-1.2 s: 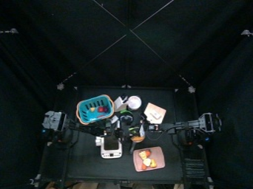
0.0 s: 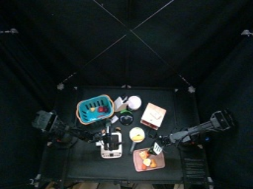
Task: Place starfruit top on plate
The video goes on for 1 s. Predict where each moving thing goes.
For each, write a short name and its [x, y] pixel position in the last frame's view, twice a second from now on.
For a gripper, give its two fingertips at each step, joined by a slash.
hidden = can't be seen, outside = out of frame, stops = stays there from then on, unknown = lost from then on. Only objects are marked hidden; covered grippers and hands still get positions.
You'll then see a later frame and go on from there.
right gripper: [147, 152]/[148, 153] [151, 155]/[154, 158] [150, 157]/[156, 161]

